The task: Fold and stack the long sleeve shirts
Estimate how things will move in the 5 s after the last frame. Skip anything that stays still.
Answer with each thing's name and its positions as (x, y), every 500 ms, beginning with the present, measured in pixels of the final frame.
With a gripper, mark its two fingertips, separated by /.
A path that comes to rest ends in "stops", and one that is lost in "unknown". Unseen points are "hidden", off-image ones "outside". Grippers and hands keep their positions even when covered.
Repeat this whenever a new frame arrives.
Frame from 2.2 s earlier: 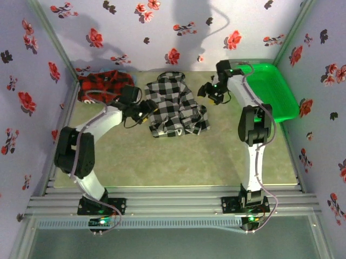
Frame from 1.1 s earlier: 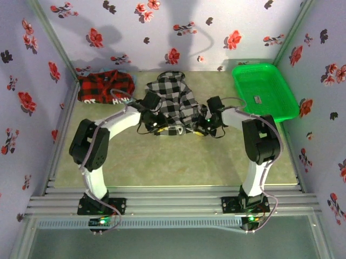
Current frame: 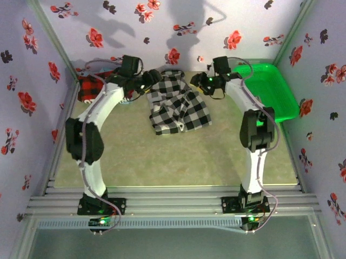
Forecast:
black and white checked shirt: (177, 105) (177, 105) (178, 112) (180, 124) (181, 127) stops
robot's left gripper: (151, 87)/(161, 79) (151, 125)/(161, 120) (157, 116)/(163, 114) (159, 107)/(170, 103) (142, 113)/(155, 105) (148, 147)/(160, 139) (151, 150)/(163, 143) (162, 165)/(173, 159) (162, 166)/(173, 160) (162, 167)/(172, 161) (159, 169)/(170, 162)
robot's right gripper: (190, 84)/(196, 89) (196, 115)/(203, 116) (192, 129)/(198, 131) (166, 153)/(175, 157) (184, 123)/(192, 124) (199, 153)/(204, 153) (194, 142)/(203, 143) (182, 139)/(190, 141) (176, 137)/(184, 140) (175, 113)/(181, 119) (185, 117)/(192, 121)

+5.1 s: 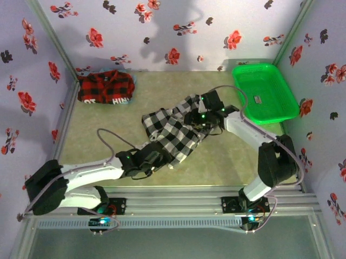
black and white checked shirt: (181, 127) (181, 127) (181, 127) (181, 127) (181, 128) (184, 127) (183, 128) (173, 138) (163, 148) (153, 149) (149, 146)
robot's left gripper: (157, 166)/(168, 158) (145, 156)/(155, 146) (148, 152)/(158, 142) (150, 148)/(159, 139) (147, 146)/(156, 136) (153, 142)/(162, 134) (161, 136)/(163, 133) (150, 132)/(152, 131) (134, 134)/(136, 134) (132, 130)/(133, 130) (133, 123)/(135, 124)
robot's right gripper: (185, 122)/(191, 124) (194, 153)/(197, 153) (194, 157)/(199, 158) (174, 127)/(176, 128) (175, 128)/(176, 128) (181, 127)/(183, 127) (181, 127)/(183, 127) (169, 143)/(171, 143) (161, 141)/(163, 142) (153, 145)/(154, 146) (152, 140)/(154, 142)

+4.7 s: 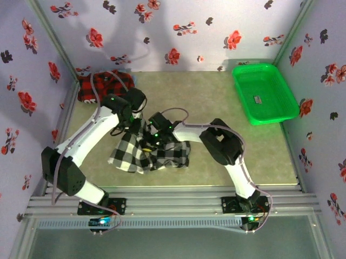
black and white checked shirt: (149, 148) (152, 147) (160, 148) (169, 149) (172, 149) (174, 148) (174, 148) (175, 148) (181, 148) stops
robot's left gripper: (130, 129)/(131, 129) (140, 127)/(141, 128) (156, 131)/(157, 132) (168, 138)/(170, 138) (176, 138)/(178, 138) (182, 139)/(184, 139) (187, 140)/(199, 138) (155, 130)/(169, 124) (148, 147)/(162, 142) (157, 146)/(171, 142) (165, 148)/(178, 145)
robot's right gripper: (143, 148)/(143, 149) (171, 128)/(174, 131) (195, 141)/(200, 143) (196, 145)/(201, 147) (197, 145)/(201, 147) (197, 145)/(200, 147) (206, 144)/(211, 147) (173, 152)/(179, 153) (179, 164)/(183, 164) (188, 146)/(202, 149) (202, 152)/(214, 159)

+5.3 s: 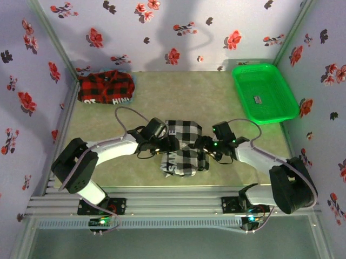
black and white checked shirt: (184, 148) (184, 148) (185, 148) (222, 128) (202, 134) (188, 139) (188, 139) (191, 139) (181, 135) (174, 134) (173, 134)
robot's left gripper: (165, 150)/(178, 147) (165, 150)/(178, 148) (165, 150)/(178, 148) (141, 120)/(155, 112) (121, 114)/(135, 105) (117, 120)/(131, 110) (137, 129)/(148, 122) (171, 132)/(175, 131) (178, 117)/(182, 116) (161, 93)/(169, 86) (137, 118)/(149, 110)
robot's right gripper: (196, 146)/(207, 153) (196, 150)/(208, 156) (198, 152)/(200, 153) (224, 125)/(225, 125) (199, 136)/(199, 135) (168, 153)/(177, 147) (191, 131)/(199, 131) (206, 153)/(209, 154) (175, 161)/(177, 162) (146, 142)/(152, 146) (185, 126)/(194, 127)

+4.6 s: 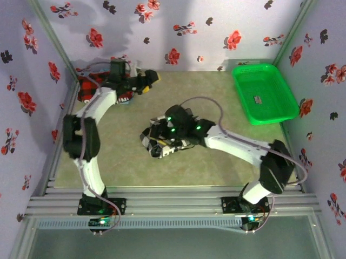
black and white checked shirt: (173, 134) (173, 134) (174, 134) (173, 135) (174, 134) (172, 122) (156, 100) (141, 79) (128, 68) (121, 68) (115, 73)
robot's left gripper: (153, 86)/(161, 78) (138, 134)/(150, 126) (145, 147)/(156, 137) (148, 149)/(159, 139) (154, 143)/(156, 141) (154, 117)/(155, 117) (146, 89)/(147, 89) (131, 62)/(132, 62) (116, 54)/(117, 54) (103, 57)/(103, 57) (88, 70)/(89, 70)
robot's right gripper: (152, 136)/(159, 140) (187, 129)/(195, 129) (190, 140)/(196, 139) (184, 145)/(191, 145) (183, 146)/(190, 146) (183, 132)/(200, 132) (189, 129)/(207, 129) (188, 129)/(207, 129) (187, 130)/(206, 131) (185, 131)/(203, 132) (182, 130)/(200, 131)

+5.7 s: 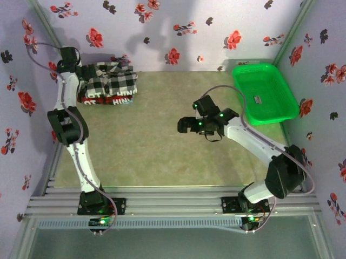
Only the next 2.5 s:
robot's left gripper: (72, 76)/(90, 72) (76, 49)/(100, 45) (91, 127)/(112, 122) (87, 134)/(105, 128) (93, 123)/(112, 120) (94, 120)/(112, 118)
robot's right gripper: (181, 128)/(200, 130) (209, 119)/(229, 121) (234, 128)/(253, 133) (239, 127)/(258, 133) (235, 121)/(253, 126) (234, 118)/(252, 122)

